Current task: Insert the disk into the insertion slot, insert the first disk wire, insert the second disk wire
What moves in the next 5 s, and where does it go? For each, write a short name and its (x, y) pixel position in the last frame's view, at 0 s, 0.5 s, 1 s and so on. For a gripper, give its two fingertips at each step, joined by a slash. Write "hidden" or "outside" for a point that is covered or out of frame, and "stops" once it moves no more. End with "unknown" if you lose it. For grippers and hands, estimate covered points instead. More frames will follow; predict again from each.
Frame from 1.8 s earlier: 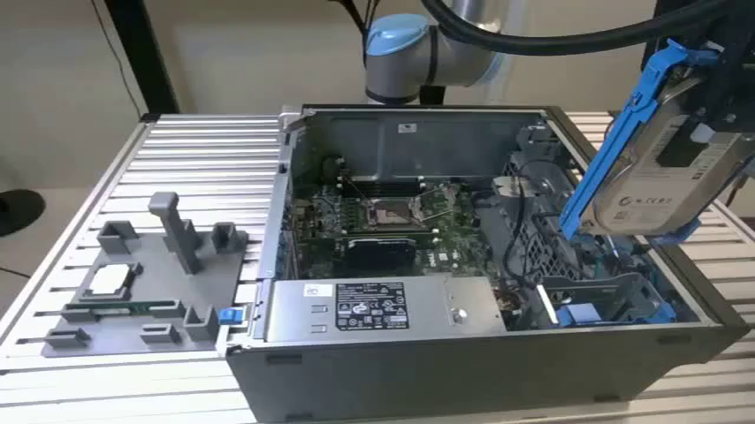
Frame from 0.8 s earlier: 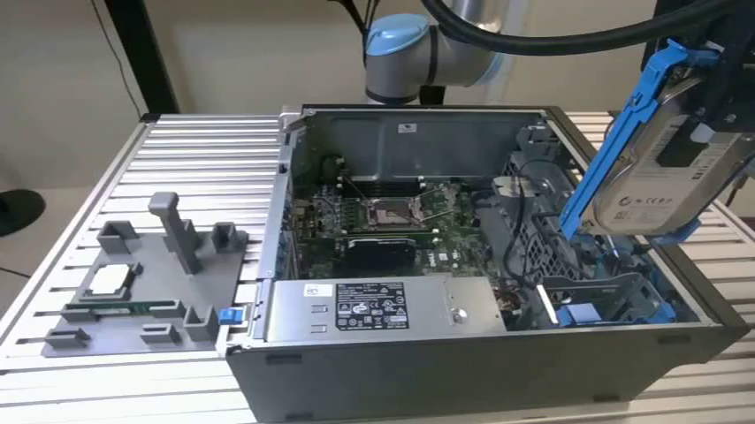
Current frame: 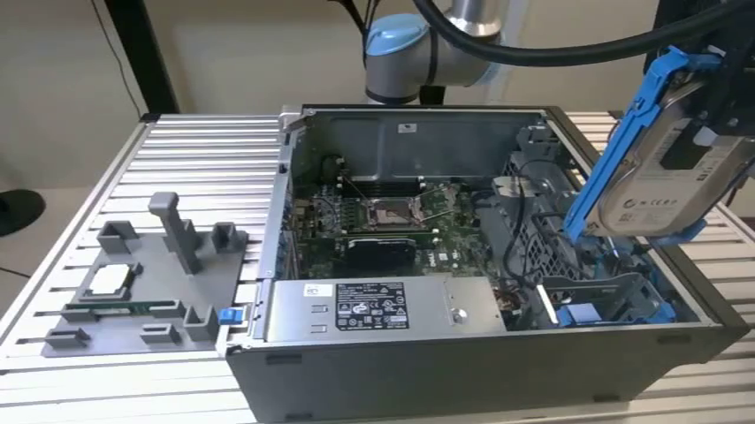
hard disk in blue caddy: (665, 154) (661, 163) (656, 171) (654, 180) (654, 188) (649, 199) (642, 211) (637, 219) (631, 226) (626, 233) (621, 239)
gripper: (664, 156)/(664, 156) (659, 165)/(659, 165) (654, 175)/(654, 175) (652, 184)/(652, 184) (654, 191)/(654, 191) (651, 200)/(651, 200) (648, 212)/(648, 212) (644, 221)/(644, 221) (640, 226)/(640, 226) (635, 232)/(635, 232) (632, 236)/(632, 236)

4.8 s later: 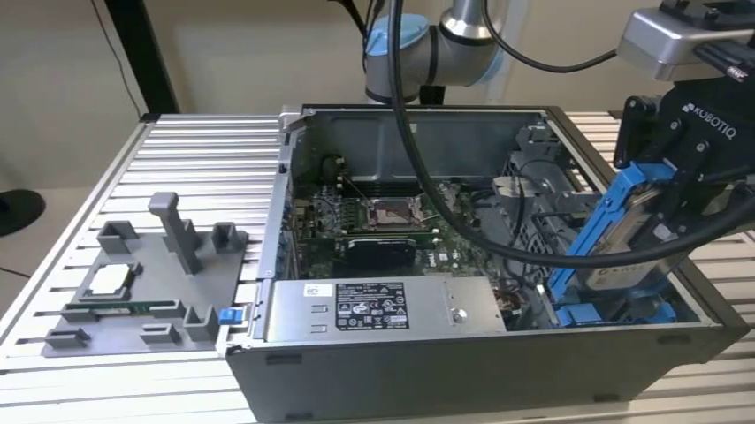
hard disk in blue caddy: (623, 237) (619, 242) (615, 248) (612, 254) (608, 260) (604, 266) (600, 272) (596, 279) (592, 289) (588, 299) (584, 309)
gripper: (633, 234)/(633, 234) (630, 238)/(630, 238) (626, 241)/(626, 241) (622, 246)/(622, 246) (617, 251)/(617, 251) (612, 258)/(612, 258) (608, 264)/(608, 264) (604, 269)/(604, 269) (587, 228)/(638, 301) (595, 214)/(649, 288) (602, 199)/(660, 273)

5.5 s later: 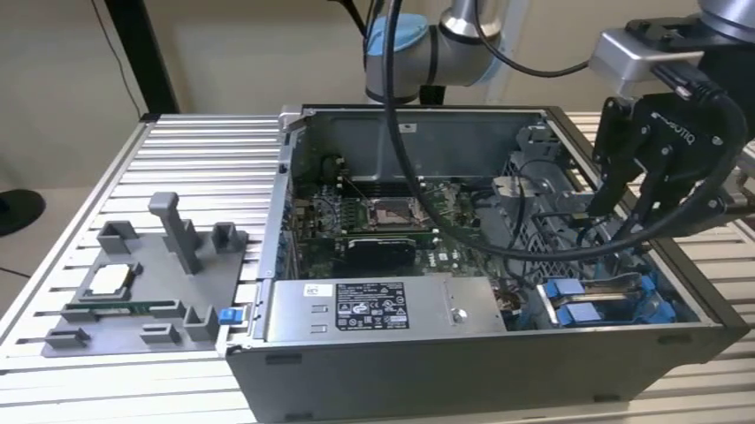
gripper: (591, 186)/(645, 256) (580, 176)/(630, 241) (573, 180)/(620, 244) (569, 179)/(615, 243) (569, 180)/(614, 244) (568, 180)/(612, 245) (581, 215)/(581, 215) (580, 213)/(580, 213) (580, 213)/(580, 213) (585, 217)/(585, 217) (599, 229)/(599, 229)

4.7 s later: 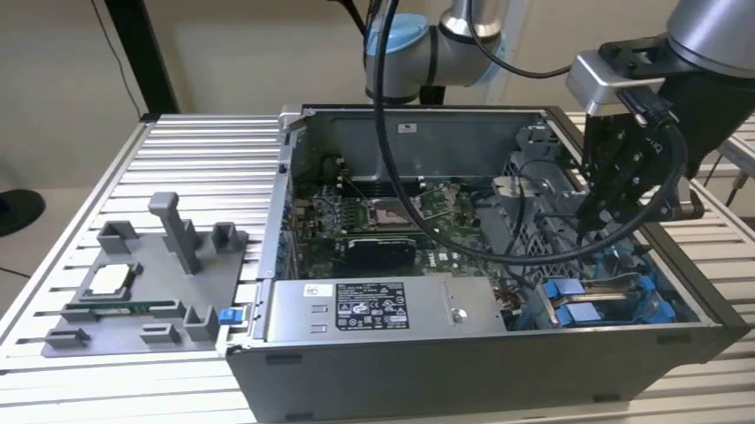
black disk wire with connector: (567, 219) (574, 225) (582, 231) (588, 234) (589, 234) (589, 235) (589, 235) (591, 236) (594, 237) stops
gripper: (591, 222)/(591, 222) (604, 235)/(604, 235) (617, 248)/(617, 248) (622, 253)/(622, 253) (624, 253)/(624, 253) (623, 251)/(623, 251) (620, 246)/(620, 246) (622, 251)/(622, 251) (625, 257)/(625, 257) (629, 262)/(629, 262) (631, 262)/(631, 262)

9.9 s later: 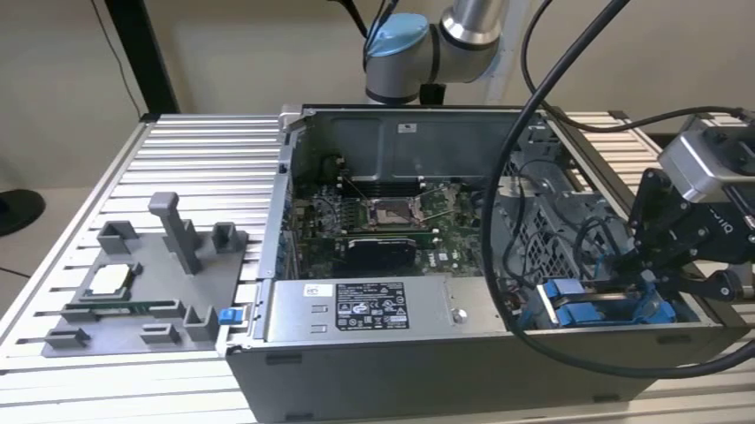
gripper: (627, 272)/(627, 272) (627, 272)/(627, 272) (627, 272)/(627, 272) (627, 272)/(627, 272) (626, 272)/(626, 272) (626, 272)/(626, 272) (625, 274)/(625, 274) (623, 276)/(623, 276) (622, 278)/(622, 278) (612, 236)/(652, 312) (619, 224)/(663, 301)

